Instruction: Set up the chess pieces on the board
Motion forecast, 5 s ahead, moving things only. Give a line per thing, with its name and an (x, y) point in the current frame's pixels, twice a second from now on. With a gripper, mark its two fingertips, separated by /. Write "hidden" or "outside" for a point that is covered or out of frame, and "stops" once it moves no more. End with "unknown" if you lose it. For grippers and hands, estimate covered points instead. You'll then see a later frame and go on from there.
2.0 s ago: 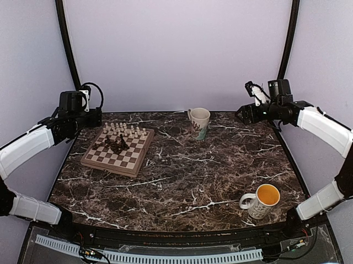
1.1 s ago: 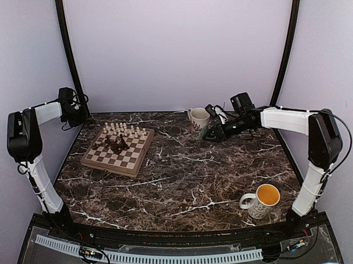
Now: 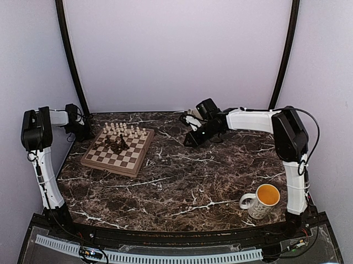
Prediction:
wooden chessboard: (119, 150) (128, 153) (144, 157) (158, 160) (163, 164) (167, 170) (169, 172) stops
tall dark chess piece: (121, 139) (132, 141) (149, 145) (162, 148) (168, 152) (172, 158) (174, 161) stops
dark chess pawn: (108, 138) (117, 140) (132, 146) (145, 150) (150, 155) (153, 160) (155, 163) stops
dark chess pawn: (127, 147) (137, 150) (156, 155) (171, 157) (178, 161) (182, 167) (184, 169) stops
dark chess pawn: (125, 146) (135, 149) (154, 154) (169, 156) (175, 160) (180, 166) (182, 169) stops
robot's left gripper: (95, 137)/(95, 136) (105, 139)/(106, 138) (116, 149)/(117, 149) (127, 158)/(127, 158) (131, 168)/(131, 168) (133, 176)/(133, 176) (129, 179)/(132, 179) (133, 159)/(142, 159) (138, 164)/(143, 165) (145, 162)/(151, 163) (150, 158)/(156, 158)
robot's right gripper: (184, 145)/(189, 142) (184, 145)/(188, 142) (187, 153)/(191, 150) (193, 161)/(197, 158) (200, 168)/(203, 165) (205, 178)/(207, 174) (208, 179)/(211, 173) (186, 148)/(188, 143) (179, 163)/(180, 158) (179, 159)/(180, 155) (179, 161)/(181, 155)

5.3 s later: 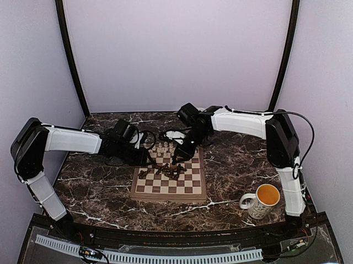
tall dark chess piece: (174, 161) (173, 159) (173, 158) (174, 166) (175, 182) (172, 188) (168, 188) (166, 187) stops
robot's left gripper: (147, 163)/(153, 162) (145, 162)/(151, 162) (144, 162)/(150, 161) (142, 160)/(149, 160) (141, 159)/(148, 158) (139, 161)/(145, 160) (138, 162)/(145, 162) (138, 164)/(144, 163) (137, 164)/(144, 164) (137, 164)/(144, 164) (139, 155)/(149, 156)
robot's right gripper: (175, 162)/(178, 156) (173, 160)/(175, 157) (173, 159)/(174, 157) (179, 157)/(179, 155) (180, 186)/(179, 184) (171, 189)/(171, 186) (168, 188)/(167, 185) (166, 187)/(166, 185) (165, 189)/(165, 185) (164, 189)/(164, 182) (188, 148)/(189, 142)

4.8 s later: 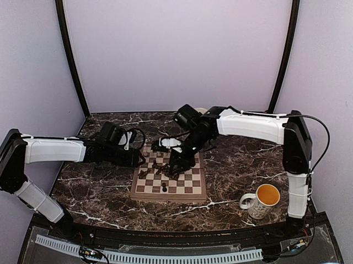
dark chess pawn: (155, 163) (155, 163) (155, 163) (155, 163) (155, 163) (155, 163) (153, 165) (150, 166) (151, 175) (157, 179) hidden
robot's left gripper: (136, 161)/(145, 161) (147, 149)/(155, 151) (157, 153)/(165, 156) (147, 157)/(154, 159) (153, 160)/(159, 161) (154, 160)/(159, 161) (154, 162)/(157, 162) (153, 152)/(155, 153) (148, 175)/(150, 176) (168, 172)/(170, 174) (193, 177)/(194, 179)
robot's right gripper: (171, 173)/(171, 165) (201, 146)/(204, 142) (191, 164)/(193, 159) (177, 165)/(179, 160) (185, 166)/(187, 161) (187, 164)/(189, 159) (187, 164)/(189, 159) (188, 164)/(190, 159) (189, 168)/(191, 163) (197, 164)/(199, 159) (207, 161)/(210, 156)

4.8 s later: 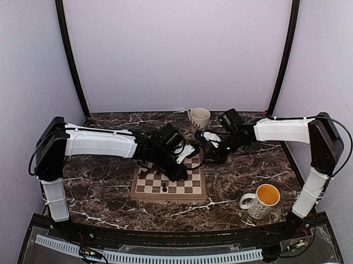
robot's left gripper: (185, 176)/(186, 178) (199, 182)/(200, 184) (195, 179)/(198, 182) (195, 180)/(198, 184) (194, 180)/(199, 185) (173, 150)/(180, 156) (157, 158)/(164, 161) (157, 162)/(164, 165) stops
robot's right gripper: (204, 162)/(206, 157) (209, 159)/(212, 154) (209, 159)/(212, 154) (209, 159)/(211, 154) (208, 159)/(211, 154) (206, 148)/(208, 143) (185, 158)/(187, 153) (179, 163)/(182, 159) (185, 170)/(187, 165) stops

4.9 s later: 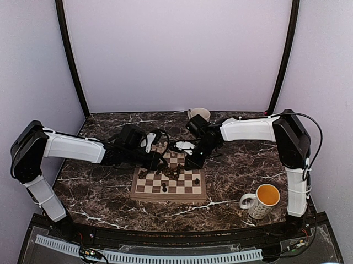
dark chess pawn: (186, 168) (191, 166) hidden hidden hidden hidden (199, 172) (199, 172) (197, 173) (196, 174) (192, 178)
robot's left gripper: (159, 161)/(166, 163) (156, 166)/(163, 168) (148, 164)/(155, 165) (140, 162)/(148, 163) (139, 163)/(147, 164) (140, 163)/(149, 164) (149, 156)/(158, 158) (150, 157)/(158, 158) (150, 157)/(158, 158) (149, 160)/(157, 161) (148, 162)/(156, 163)
robot's right gripper: (186, 169)/(187, 167) (193, 168)/(193, 166) (202, 169)/(202, 167) (201, 171)/(200, 169) (202, 173)/(199, 168) (199, 166)/(197, 161) (200, 163)/(201, 157) (199, 173)/(200, 168) (198, 172)/(198, 169) (196, 173)/(197, 171) (187, 178)/(187, 176)

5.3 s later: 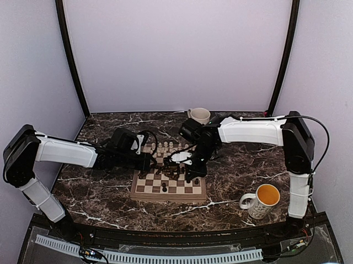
dark chess pawn: (183, 170) (183, 170) (183, 170) (183, 170) (184, 168) (186, 167) (182, 175) (181, 181) stops
robot's right gripper: (187, 179)/(187, 178) (188, 182)/(188, 179) (184, 176)/(185, 171) (185, 170)/(187, 164) (183, 168)/(184, 166) (187, 167)/(188, 165) (183, 177)/(183, 175) (183, 183)/(183, 181) (183, 185)/(183, 181) (178, 177)/(179, 172) (179, 167)/(181, 161)

